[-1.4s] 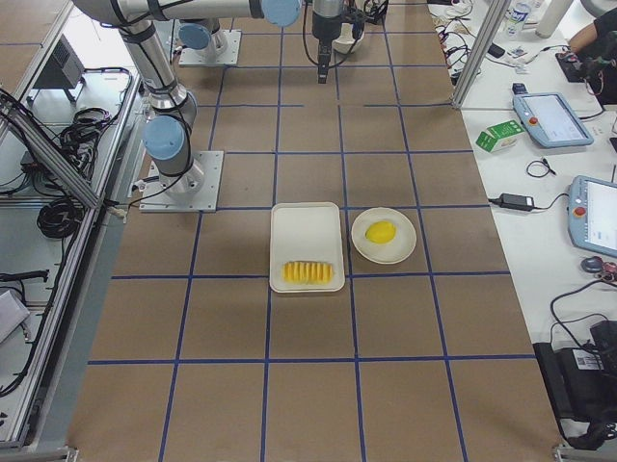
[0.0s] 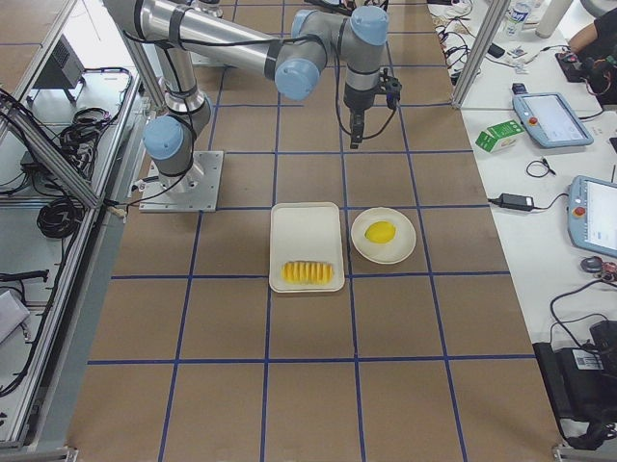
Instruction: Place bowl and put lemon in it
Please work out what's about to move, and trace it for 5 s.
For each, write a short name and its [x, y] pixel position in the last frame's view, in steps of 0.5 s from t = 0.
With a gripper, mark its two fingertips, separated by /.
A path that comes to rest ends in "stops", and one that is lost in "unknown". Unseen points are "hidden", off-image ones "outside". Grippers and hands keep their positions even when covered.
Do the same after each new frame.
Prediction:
white bowl: hidden hidden [346, 39] [347, 38] [348, 37] [347, 46] [346, 61] [344, 76] [343, 91] stops
yellow lemon: [380, 232] [380, 232] [380, 232] [380, 232] [380, 232] [380, 231] [377, 213] [371, 176] [366, 139] [358, 102] [352, 93]
left gripper (near arm): [354, 148]/[354, 137] [369, 188]/[368, 175] [384, 226]/[382, 211] [384, 233]/[382, 218] [384, 240]/[383, 224] [385, 242]/[383, 226] [381, 223]/[380, 209] [374, 185]/[373, 172] [367, 147]/[366, 135] [357, 110]/[356, 98] [351, 101]/[351, 90]
right gripper (far arm): outside outside [347, 37]/[347, 30] [347, 35]/[347, 29] [346, 33]/[346, 29] [346, 41]/[346, 38] [345, 56]/[345, 52] [343, 71]/[343, 66] [342, 85]/[342, 80] [342, 66]/[342, 59] outside

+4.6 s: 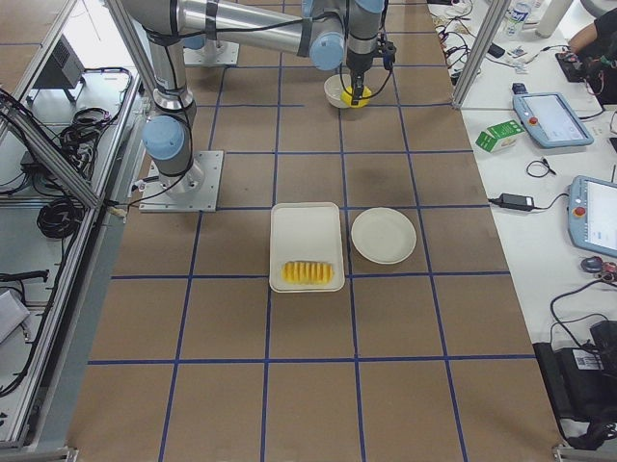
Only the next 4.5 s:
yellow lemon: [357, 96] [352, 92] [347, 89] [342, 85] [341, 88] stops
left gripper (near arm): [355, 104]/[355, 92] [350, 100]/[350, 89] [346, 96]/[346, 85] [342, 92]/[342, 82] [342, 94]/[342, 84] [342, 97]/[342, 86] [343, 95]/[343, 85] [342, 90]/[342, 81] [334, 89]/[334, 79] [326, 88]/[326, 78]

